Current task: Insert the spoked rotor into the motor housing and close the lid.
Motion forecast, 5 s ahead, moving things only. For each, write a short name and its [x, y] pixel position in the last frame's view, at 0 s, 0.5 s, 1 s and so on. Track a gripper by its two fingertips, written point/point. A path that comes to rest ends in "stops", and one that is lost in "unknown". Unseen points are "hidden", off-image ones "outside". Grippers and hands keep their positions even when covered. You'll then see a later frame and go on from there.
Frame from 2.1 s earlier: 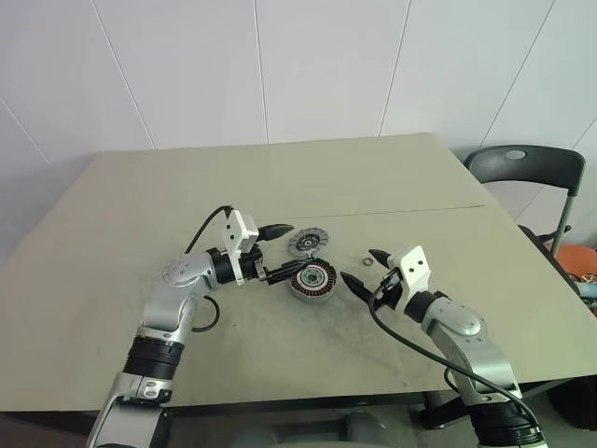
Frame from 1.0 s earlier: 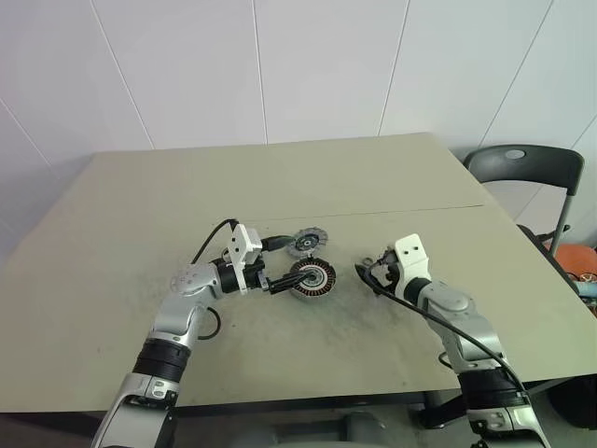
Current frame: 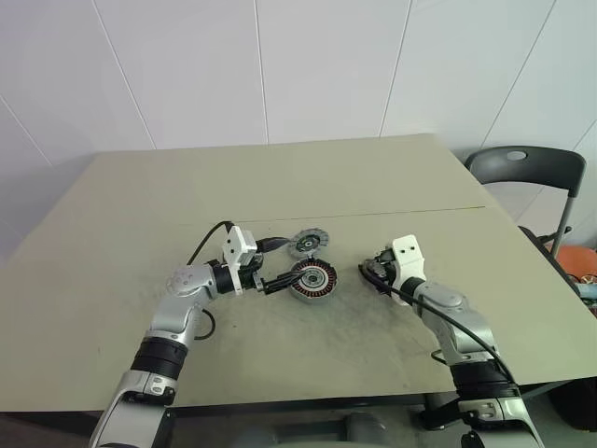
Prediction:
small metal ring: [368, 263] [353, 245] [353, 245] hidden hidden hidden hidden hidden hidden hidden hidden
round gray motor lid: [308, 243] [308, 243] [308, 243] [301, 243] [296, 243] stops
spoked rotor: [243, 259] [243, 259] [243, 259] [236, 261] stops
left gripper: [290, 240]/[306, 273] [287, 243]/[303, 274] [286, 245]/[302, 276] [289, 243]/[305, 274] [290, 238]/[306, 270] [299, 233]/[317, 266] [272, 226]/[290, 257] [251, 223]/[268, 252] [249, 237]/[266, 265] [249, 246]/[265, 274] [251, 245]/[267, 273]
right gripper: [360, 266]/[372, 260] [364, 268]/[369, 262] [354, 251]/[371, 242] [337, 239]/[351, 234] [332, 243]/[343, 238] [335, 244]/[339, 241] [321, 243]/[324, 240] [309, 245]/[311, 242] [302, 259]/[305, 256] [297, 272]/[299, 268] [296, 272]/[298, 268]

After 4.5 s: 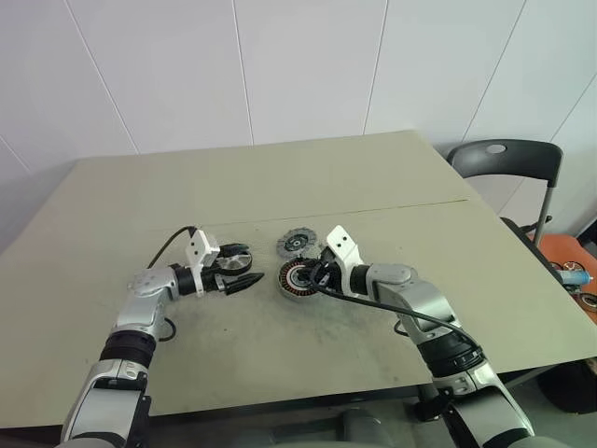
round gray motor lid: [296, 243] [296, 243] [296, 243] [296, 243] [296, 243] [292, 244] [286, 247] stops
left gripper: [249, 246]/[265, 274] [251, 245]/[267, 273] [252, 244]/[268, 272] [252, 246]/[268, 274] [254, 244]/[271, 272] [255, 244]/[271, 271] [255, 244]/[271, 272] [255, 244]/[271, 272] [255, 244]/[271, 272] [252, 246]/[268, 274] [221, 252]/[243, 275]
right gripper: [297, 272]/[299, 268] [296, 272]/[298, 268] [293, 273]/[297, 269] [291, 275]/[296, 270] [293, 274]/[297, 270] [294, 274]/[297, 271] [296, 273]/[299, 269] [295, 268]/[298, 265] [293, 263]/[296, 260] [301, 249]/[303, 247] [323, 255]/[325, 253]

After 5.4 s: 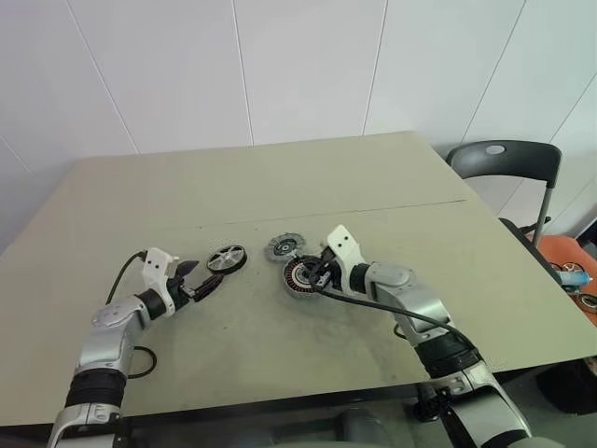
spoked rotor: [227, 259] [228, 258] [228, 257] [227, 257] [226, 260] [230, 254] [260, 253] [290, 252] [300, 259] [304, 264] [305, 269]
left gripper: [200, 261]/[224, 275] [207, 260]/[224, 267] [215, 260]/[225, 260] [227, 259]/[232, 253] [218, 264]/[222, 257] [217, 254]/[220, 246] [247, 252]/[250, 245] [276, 250]/[279, 243] [287, 256]/[290, 247] [292, 259]/[295, 248] [293, 262]/[296, 245]
right gripper: [302, 265]/[305, 262] [297, 269]/[300, 266] [293, 275]/[296, 272] [289, 278]/[292, 275] [292, 278]/[295, 275] [295, 273]/[298, 271] [306, 276]/[308, 273] [318, 279]/[319, 276] [323, 280]/[324, 277] stops

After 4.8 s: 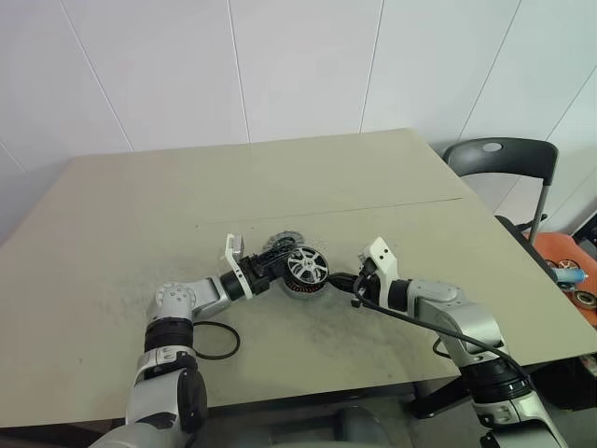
round gray motor lid: [284, 245] [292, 246] [300, 247] [301, 247] [301, 247] [301, 248] [300, 248] [300, 248] [313, 246] hidden [364, 288]
spoked rotor: [306, 267] [304, 272] [303, 278] [302, 279] [302, 279] [303, 279] [303, 280] [304, 280] [304, 273] [309, 264] [312, 277]
left gripper: [292, 264]/[295, 245] [295, 259]/[297, 246] [299, 253]/[299, 248] [301, 260]/[301, 256] [301, 265]/[301, 262] [290, 267]/[290, 264] [274, 271]/[274, 268] [258, 275]/[258, 273] [254, 275]/[254, 272] [254, 272]/[254, 269] [255, 268]/[255, 265]
right gripper: [327, 279]/[328, 276] [327, 279]/[328, 277] [327, 280]/[328, 277] [327, 280]/[328, 277] [326, 277]/[327, 274] [324, 279]/[325, 270] [322, 286]/[322, 267] [320, 293]/[319, 264] [318, 283]/[318, 266] [323, 274]/[323, 263] [324, 289]/[324, 278]

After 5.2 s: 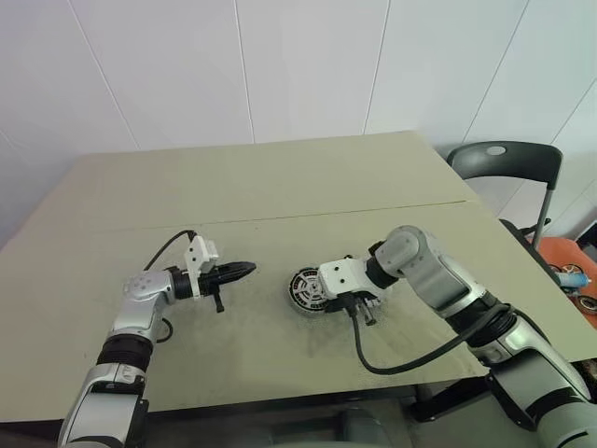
motor housing with copper coils: [312, 292] [306, 287] [312, 287] [312, 287] [313, 288] [318, 288] [322, 294] [325, 301] stops
round gray motor lid: [364, 288] [355, 288] [361, 287] [359, 285] [361, 277] [352, 259] [327, 266] [317, 280] stops
spoked rotor: [312, 288] [306, 284] [312, 284] [312, 284] [313, 286] [319, 285] [322, 290] [325, 299] stops
left gripper: [257, 267]/[257, 264] [258, 273]/[258, 270] [267, 271]/[267, 268] [268, 274]/[268, 272] [270, 277]/[270, 274] [268, 273]/[268, 271] [266, 270]/[266, 267] [265, 268]/[265, 265] [271, 260]/[271, 258] [296, 259]/[296, 256] [267, 263]/[267, 260]
right gripper: [324, 301]/[324, 289] [304, 286]/[305, 267] [331, 274]/[332, 272] [359, 316]/[356, 307] [353, 287]/[354, 281] [352, 274]/[354, 270] [333, 274]/[336, 270] [337, 314]/[343, 290] [325, 271]/[345, 248] [301, 283]/[324, 260] [300, 293]/[321, 265]

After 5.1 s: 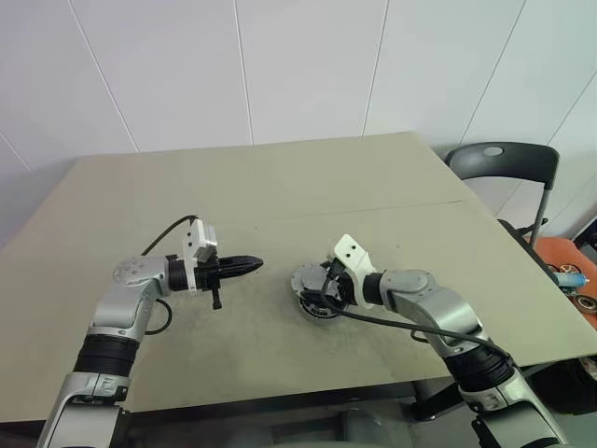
round gray motor lid: [316, 281] [322, 283] [328, 286] [328, 292] [333, 299] stops
left gripper: [263, 263]/[263, 260] [277, 265]/[277, 263] [278, 267]/[278, 264] [277, 269]/[277, 266] [277, 269]/[277, 266] [278, 269]/[278, 266] [303, 275]/[303, 272] [328, 284]/[328, 281] [332, 295]/[332, 292] stops
right gripper: [300, 294]/[321, 265] [310, 290]/[326, 265] [318, 294]/[331, 268] [319, 301]/[330, 273] [323, 310]/[332, 279] [320, 309]/[330, 278] [320, 310]/[330, 278] [319, 309]/[330, 279] [321, 305]/[337, 275] [342, 286]/[358, 267] [339, 300]/[342, 296]

